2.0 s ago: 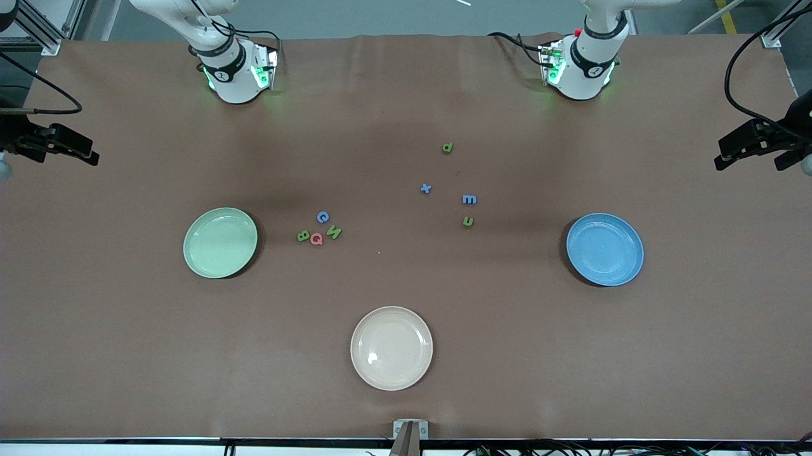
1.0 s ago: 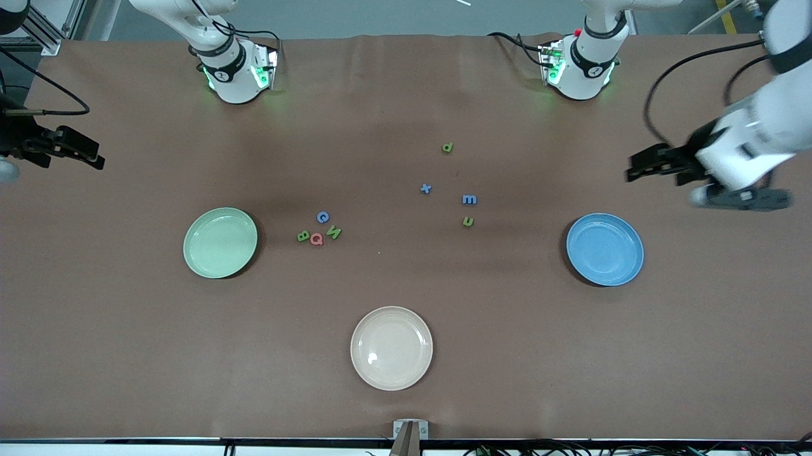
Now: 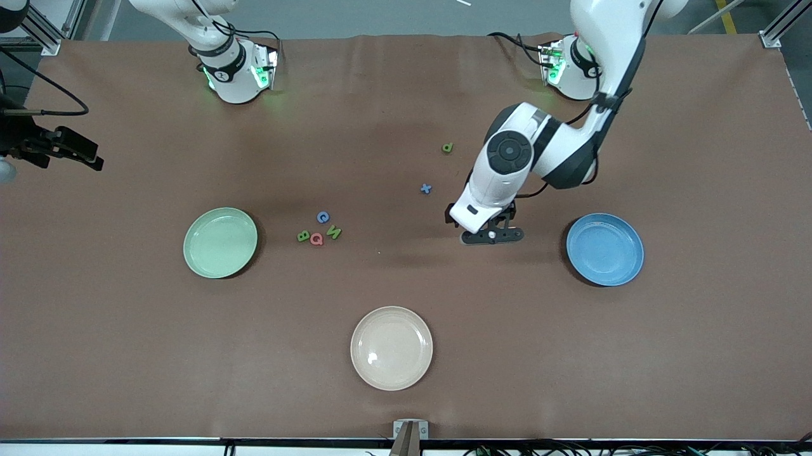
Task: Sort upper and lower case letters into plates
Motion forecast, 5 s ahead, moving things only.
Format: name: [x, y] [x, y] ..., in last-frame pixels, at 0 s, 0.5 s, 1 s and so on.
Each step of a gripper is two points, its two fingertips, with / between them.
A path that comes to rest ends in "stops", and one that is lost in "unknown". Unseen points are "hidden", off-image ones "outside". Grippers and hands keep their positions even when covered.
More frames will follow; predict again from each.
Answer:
robot's left gripper: [456, 224]/[492, 222] [450, 224]/[482, 224] [453, 219]/[483, 219] [457, 220]/[475, 220] [459, 220]/[474, 221] [462, 221]/[471, 222] [483, 217]/[492, 217] [549, 216]/[560, 217] [589, 222]/[599, 223] [605, 232]/[615, 233] [613, 236]/[623, 237]
robot's right gripper: [51, 164]/[101, 166] [52, 165]/[101, 165] [46, 165]/[97, 165] [51, 185]/[100, 187] [92, 222]/[134, 225] [152, 233]/[186, 252] [212, 236]/[236, 263] [254, 234]/[271, 261] [284, 236]/[297, 262] [288, 232]/[300, 257] [299, 229]/[309, 252]

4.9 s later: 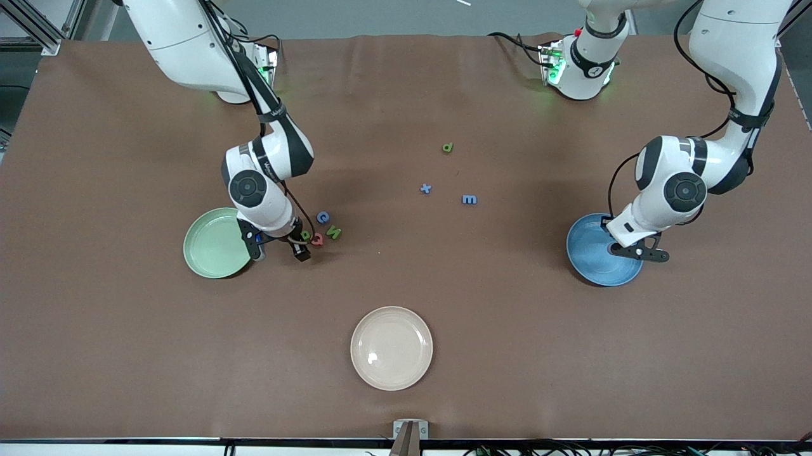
green uppercase B: [303, 236] [303, 236] [288, 238] [271, 240] [253, 242] [224, 240] [227, 234] [228, 233] hidden hidden [228, 233]
robot's left gripper: [612, 234]/[622, 236] [610, 239]/[619, 240] [594, 238]/[622, 244] [533, 219]/[568, 221] [472, 199]/[506, 198] [452, 192]/[484, 191] [453, 197]/[484, 197] [454, 200]/[485, 199] [456, 202]/[477, 201] [459, 203]/[473, 203] [467, 211]/[481, 210]
robot's right gripper: [297, 229]/[307, 253] [299, 227]/[308, 248] [301, 230]/[308, 245] [299, 233]/[303, 241] [240, 240]/[246, 247] [218, 236]/[225, 242] [222, 230]/[229, 235] [214, 225]/[238, 243] [258, 228]/[282, 250] [286, 232]/[308, 253] [301, 234]/[320, 255]

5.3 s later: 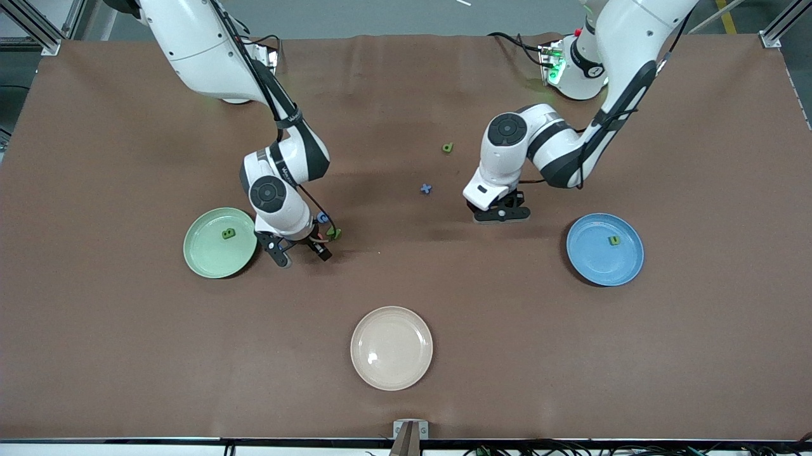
red uppercase Q: [317, 238] hidden hidden hidden hidden hidden hidden hidden [208, 243] stops
robot's left gripper: [485, 216]/[499, 216] [536, 226]/[552, 226] [579, 230]/[594, 230] [589, 233]/[604, 234] [584, 234]/[599, 235] [585, 234]/[600, 235] [574, 236]/[608, 239] [514, 216]/[548, 216] [445, 187]/[478, 187] [419, 184]/[451, 184] [408, 190]/[438, 190]
robot's right gripper: [309, 232]/[326, 253] [316, 237]/[326, 249] [314, 237]/[323, 248] [253, 240]/[264, 250] [195, 243]/[208, 249] [200, 239]/[213, 245] [200, 238]/[215, 245] [199, 233]/[226, 248] [261, 229]/[287, 247] [291, 228]/[316, 246] [313, 230]/[336, 248]

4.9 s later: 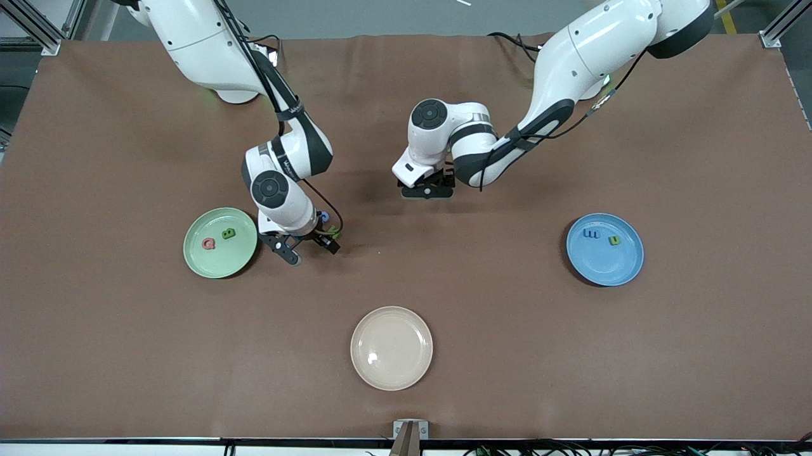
green uppercase N: [334, 232] [334, 232] [334, 232] hidden hidden hidden hidden [236, 246] stops
robot's left gripper: [409, 190]/[440, 190] [413, 191]/[433, 192] [415, 191]/[432, 191] [415, 191]/[431, 191] [416, 190]/[429, 190] [418, 190]/[427, 190] [436, 193]/[446, 193] [495, 223]/[505, 222] [564, 244]/[574, 243] [589, 250]/[599, 250] [599, 255]/[609, 255]
robot's right gripper: [309, 229]/[332, 247] [322, 229]/[343, 247] [326, 229]/[344, 245] [333, 230]/[345, 241] [335, 230]/[343, 237] [283, 236]/[293, 243] [232, 243]/[243, 248] [225, 246]/[235, 251] [230, 243]/[240, 248] [225, 236]/[249, 247] [273, 224]/[299, 241]

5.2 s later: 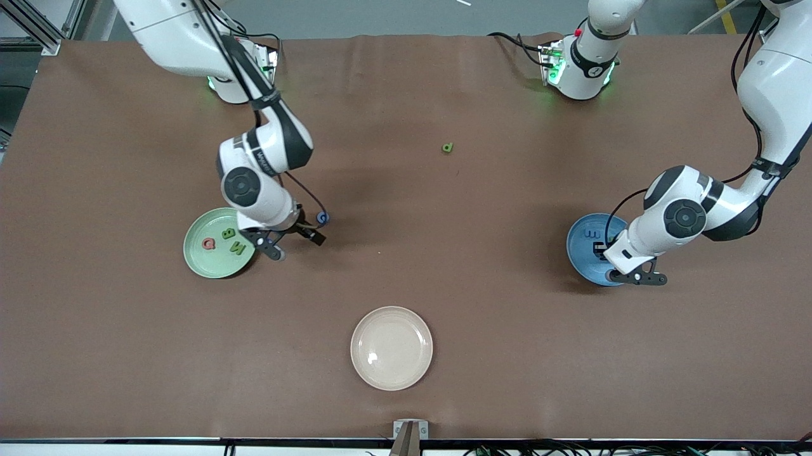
blue uppercase G: [322, 217] hidden hidden [322, 217] hidden hidden hidden hidden hidden [211, 229] [212, 230]
robot's left gripper: [603, 257]/[612, 258] [608, 260]/[618, 261] [599, 257]/[625, 261] [552, 233]/[588, 233] [488, 187]/[522, 185] [432, 147]/[464, 148] [428, 143]/[457, 146] [435, 141]/[463, 144] [438, 143]/[457, 145] stops
robot's right gripper: [295, 220]/[320, 238] [319, 212]/[342, 230] [316, 207]/[338, 225] [321, 209]/[334, 220] [317, 211]/[331, 222] [319, 213]/[328, 221] [313, 216]/[321, 223] [237, 231]/[248, 237] [196, 233]/[207, 238] [199, 230]/[210, 234] [206, 228]/[216, 232]

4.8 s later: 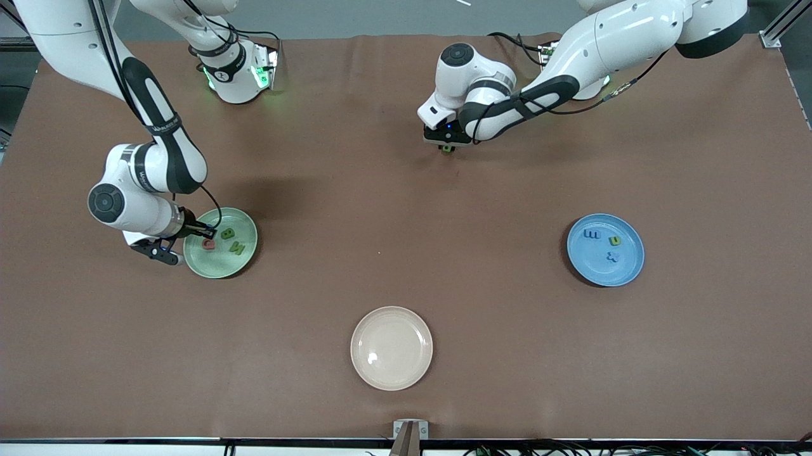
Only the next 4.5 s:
green lowercase p: [447, 148] [447, 148] [447, 151] [449, 178] hidden hidden hidden hidden hidden hidden
robot's left gripper: [439, 146]/[452, 147] [440, 147]/[451, 148] [441, 148]/[449, 149] [444, 180]/[453, 180] [464, 207]/[473, 207] [501, 223]/[510, 223] [540, 226]/[550, 226] [577, 231]/[588, 232] [599, 246]/[609, 246] [591, 253]/[601, 253]
robot's right gripper: [203, 229]/[214, 233] [202, 227]/[219, 233] [169, 231]/[202, 240] [108, 236]/[150, 240] [67, 234]/[115, 235] [75, 238]/[123, 238] [84, 229]/[130, 229] [70, 213]/[119, 214] [73, 206]/[121, 206] [72, 205]/[120, 205]

